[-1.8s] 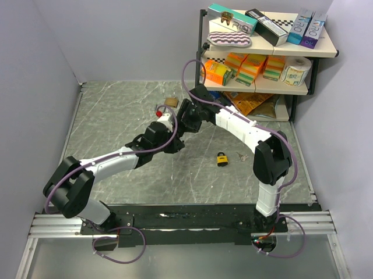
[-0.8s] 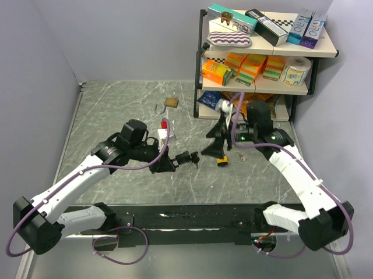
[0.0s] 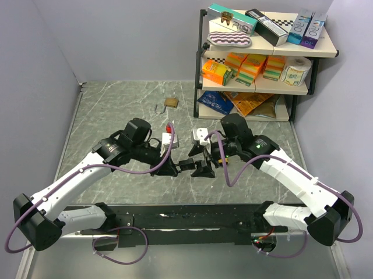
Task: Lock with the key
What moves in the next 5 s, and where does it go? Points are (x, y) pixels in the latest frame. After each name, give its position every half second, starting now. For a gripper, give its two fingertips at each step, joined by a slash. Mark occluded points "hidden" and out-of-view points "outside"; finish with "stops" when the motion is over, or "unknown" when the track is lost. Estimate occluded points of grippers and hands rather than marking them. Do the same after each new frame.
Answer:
black padlock: (184, 166) (182, 165) (180, 163) (179, 159) (180, 158) (178, 157) (177, 158) (180, 161) (182, 158) stops
black-headed key bunch: (199, 166) (199, 166) (198, 166) (198, 164) (197, 162) (194, 159) (195, 157) (198, 160) (200, 158) hidden hidden
robot's left gripper: (177, 173)/(177, 174) (177, 173)/(178, 174) (164, 149)/(168, 162) (169, 156)/(170, 168) (173, 162)/(173, 164) (170, 164)/(171, 165) (169, 166)/(169, 167) (173, 169)/(173, 170) (175, 167)/(175, 168) (176, 164)/(176, 165) (176, 163)/(176, 165)
robot's right gripper: (191, 175)/(188, 156) (187, 170)/(186, 162) (188, 164)/(188, 157) (185, 163)/(185, 157) (185, 163)/(184, 157) (187, 164)/(185, 145) (197, 166)/(195, 148) (191, 172)/(187, 155) (188, 170)/(185, 157) (185, 167)/(183, 158) (184, 166)/(182, 158)

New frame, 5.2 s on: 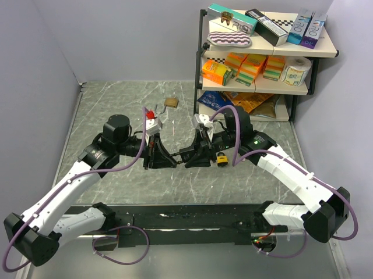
robot's left gripper: (177, 163)/(177, 164) (178, 162)/(178, 163) (183, 165)/(183, 166) (186, 167)/(187, 168) (188, 170)/(188, 171) (185, 171)/(185, 172) (184, 169)/(184, 170) (184, 166)/(184, 168) (185, 167)/(185, 169) (187, 167)/(187, 168) (178, 154)/(179, 166)
robot's right gripper: (184, 166)/(182, 159) (184, 166)/(182, 160) (183, 167)/(182, 161) (184, 170)/(182, 164) (183, 174)/(182, 168) (181, 175)/(179, 169) (185, 174)/(183, 166) (190, 177)/(186, 161) (190, 171)/(187, 157) (189, 167)/(188, 160) (190, 165)/(189, 159)

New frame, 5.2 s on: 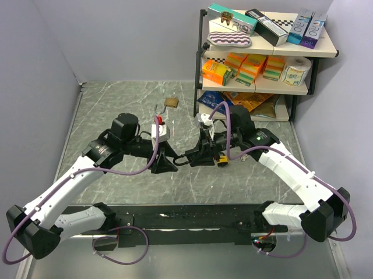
black-headed key bunch: hidden hidden hidden hidden (210, 163) hidden (207, 164) (207, 164) (207, 164) (207, 164) (199, 157)
robot's left gripper: (177, 156)/(178, 169) (179, 162)/(179, 162) (182, 164)/(182, 165) (185, 166)/(185, 166) (187, 169)/(186, 169) (188, 164)/(188, 166) (187, 163)/(188, 168) (186, 162)/(187, 169) (182, 158)/(183, 168) (187, 162)/(187, 169) (182, 166)/(182, 167)
robot's right gripper: (190, 164)/(189, 158) (189, 163)/(188, 157) (189, 166)/(188, 160) (188, 167)/(187, 162) (189, 169)/(187, 164) stops

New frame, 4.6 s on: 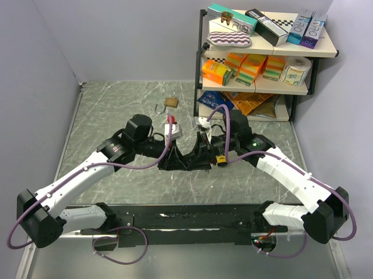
black padlock: (186, 160) (179, 158) (176, 161) (174, 164) (174, 163) (170, 164) (164, 160) (161, 158) (161, 160) (167, 165) hidden
black-headed key bunch: (207, 164) (197, 156) (193, 159) (191, 164) (191, 164) (197, 157) (201, 159) (196, 165) (191, 163) (189, 160) hidden
robot's left gripper: (187, 164)/(187, 168) (179, 164)/(179, 165) (172, 167)/(172, 168) (172, 169)/(172, 170) (172, 169)/(172, 169) (166, 172)/(167, 172) (160, 163)/(160, 164) (160, 162)/(161, 163) (160, 166)/(160, 167) (161, 168)/(161, 168) (170, 174)/(170, 174)
robot's right gripper: (186, 168)/(185, 162) (188, 170)/(186, 156) (194, 162)/(193, 150) (189, 164)/(188, 157) (189, 158)/(189, 158) (202, 146)/(202, 146) (203, 153)/(203, 153) (197, 161)/(197, 161) (189, 154)/(194, 152) (190, 152)/(198, 138) (182, 178)/(179, 156)

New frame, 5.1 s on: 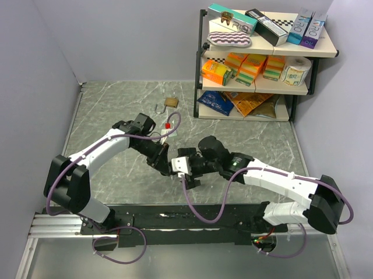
brass padlock: (168, 104) (168, 104) (168, 104) (168, 104) (168, 104) (168, 104) (168, 104) (168, 104) (168, 104) (167, 108) (164, 116)
robot's left gripper: (170, 174)/(170, 174) (171, 174)/(171, 175) (162, 165)/(170, 168) (124, 127)/(138, 124) (119, 123)/(133, 119) (119, 125)/(134, 122) (123, 129)/(137, 125) (120, 115)/(136, 114) (144, 101)/(158, 106) (159, 110)/(166, 113) (163, 109)/(165, 110)
robot's right gripper: (180, 180)/(177, 158) (175, 175)/(172, 160) (178, 177)/(177, 164) (171, 156)/(180, 149) (168, 159)/(179, 156) (167, 160)/(179, 158) (166, 162)/(181, 160) (155, 149)/(173, 143) (183, 142)/(196, 132) (189, 150)/(202, 138) (191, 150)/(204, 138)

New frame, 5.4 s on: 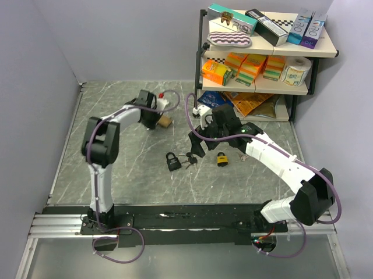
brass padlock: (161, 122) (138, 146) (132, 149) (131, 148) (132, 151) hidden hidden hidden hidden hidden (164, 147)
robot's left gripper: (154, 128)/(154, 128) (121, 139)/(132, 150) (130, 137)/(142, 148) (133, 144)/(142, 150) (132, 150)/(140, 158) (145, 145)/(151, 157) (153, 151)/(159, 164) (155, 149)/(160, 162) (155, 149)/(160, 162) (152, 146)/(160, 164) (142, 142)/(151, 159)
robot's right gripper: (192, 151)/(205, 139) (192, 152)/(204, 139) (193, 140)/(206, 125) (191, 145)/(202, 131) (185, 151)/(196, 141) (171, 151)/(181, 149) (159, 149)/(166, 150) (153, 155)/(157, 156) (155, 158)/(156, 159) (157, 157)/(159, 158) (171, 146)/(172, 146)

